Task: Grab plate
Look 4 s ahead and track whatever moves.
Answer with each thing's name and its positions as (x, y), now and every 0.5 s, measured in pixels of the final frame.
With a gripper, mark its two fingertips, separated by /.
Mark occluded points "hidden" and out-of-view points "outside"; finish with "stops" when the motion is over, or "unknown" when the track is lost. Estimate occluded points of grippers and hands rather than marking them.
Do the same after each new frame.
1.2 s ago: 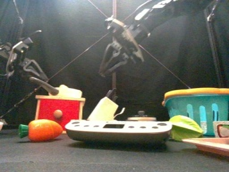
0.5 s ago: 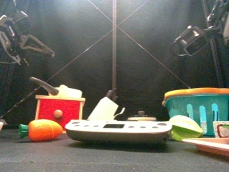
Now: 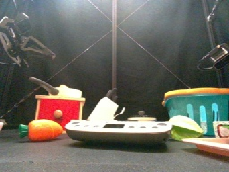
pink square plate: (217, 146) (217, 146) (217, 146) (215, 146) (214, 144) (213, 139) (213, 136) (213, 132) (213, 129)
left gripper: (54, 57)/(28, 67) (54, 58)/(28, 68) (54, 59)/(28, 68) (54, 60)/(27, 69) (54, 60)/(27, 69) (54, 61)/(27, 70) stops

